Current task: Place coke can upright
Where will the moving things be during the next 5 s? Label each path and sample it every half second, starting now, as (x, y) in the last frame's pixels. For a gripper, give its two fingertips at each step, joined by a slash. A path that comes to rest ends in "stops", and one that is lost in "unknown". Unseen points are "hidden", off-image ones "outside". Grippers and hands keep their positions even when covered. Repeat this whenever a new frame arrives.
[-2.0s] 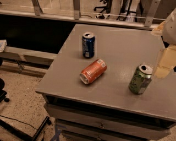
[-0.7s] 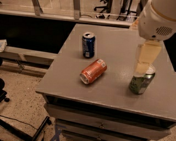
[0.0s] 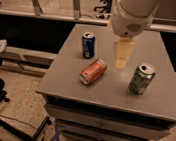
robot gripper: (119, 71)/(108, 26) (113, 76)/(98, 32) (109, 81)/(90, 41) (104, 85)/(84, 49) (98, 88)/(78, 55) (98, 89)/(79, 57) (100, 88)/(80, 57) (104, 88)/(82, 59) (108, 90)/(84, 61) (110, 91)/(84, 62) (106, 91)/(82, 63)

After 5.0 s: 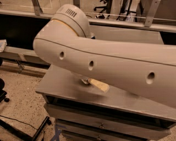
red coke can: (93, 72) (93, 72) (93, 72) (93, 71) (94, 70) (94, 69) (94, 66) (95, 62) (95, 60) (96, 57) (97, 56)
robot gripper: (106, 91)/(82, 63) (105, 87)/(81, 61) (102, 84)/(84, 64) (98, 81)/(87, 67) (97, 80)/(86, 66) (96, 78)/(86, 65) (96, 75)/(84, 61) (97, 70)/(85, 58) (97, 66)/(85, 55) (97, 63)/(86, 52) (98, 60)/(88, 49)

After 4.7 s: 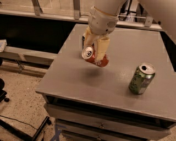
red coke can: (96, 56) (98, 55) (99, 57) (100, 59) (101, 60) (101, 61) (101, 61) (100, 61) (97, 61) (96, 62) (94, 63)
robot gripper: (97, 61)/(86, 50) (99, 59)/(89, 48) (99, 60)/(91, 48) (100, 62)/(94, 48) (100, 63)/(95, 49) (101, 63)/(97, 49) (100, 63)/(97, 48) (99, 63)/(96, 48) (98, 64)/(95, 48) (96, 65)/(94, 49) (95, 66)/(93, 50)

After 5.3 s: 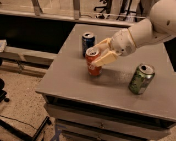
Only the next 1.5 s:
robot gripper: (94, 64)/(93, 49) (100, 72)/(96, 43) (104, 73)/(98, 38) (108, 71)/(101, 34)

